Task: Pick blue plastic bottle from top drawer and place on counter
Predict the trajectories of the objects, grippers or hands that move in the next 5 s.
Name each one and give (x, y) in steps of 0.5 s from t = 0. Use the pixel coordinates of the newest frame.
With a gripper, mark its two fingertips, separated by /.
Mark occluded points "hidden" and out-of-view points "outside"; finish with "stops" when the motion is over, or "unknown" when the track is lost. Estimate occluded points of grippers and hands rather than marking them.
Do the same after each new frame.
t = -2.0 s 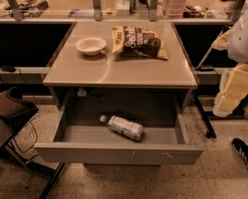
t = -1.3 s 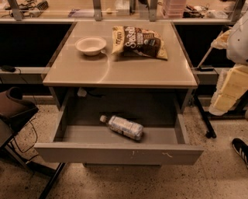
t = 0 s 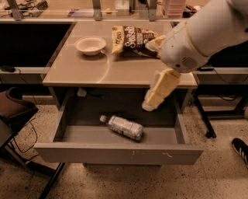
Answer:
robot gripper with yellow fingers: (147, 108)/(147, 46) (126, 103)/(127, 43) (117, 105)/(121, 46) (107, 121)/(120, 70) (103, 124)/(119, 75) (104, 124)/(121, 77) (112, 129)/(129, 89) (110, 128)/(128, 90) (112, 127)/(129, 96) (111, 129)/(128, 99) (104, 134)/(122, 104)

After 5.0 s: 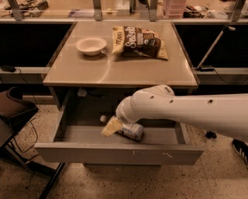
blue plastic water bottle: (124, 127) (124, 127) (124, 127) (124, 127) (124, 127) (124, 122) (125, 108) (144, 80) (154, 52) (121, 46) (105, 57)
robot gripper with yellow fingers: (104, 134)/(122, 104) (105, 136)/(123, 106) (108, 138)/(125, 109) (111, 137)/(125, 112) (113, 131)/(122, 117) (113, 126)/(123, 112) (112, 112)/(122, 96) (130, 84)/(141, 66) (141, 58)/(150, 40) (107, 51)/(117, 35) (92, 61)/(102, 46)

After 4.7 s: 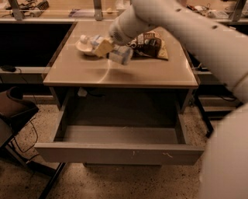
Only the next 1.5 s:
blue plastic water bottle: (109, 49) (103, 62) (101, 66) (101, 65)
robot gripper with yellow fingers: (96, 54)/(105, 38) (90, 65)/(100, 50) (88, 68)/(98, 54) (89, 68)/(99, 51)

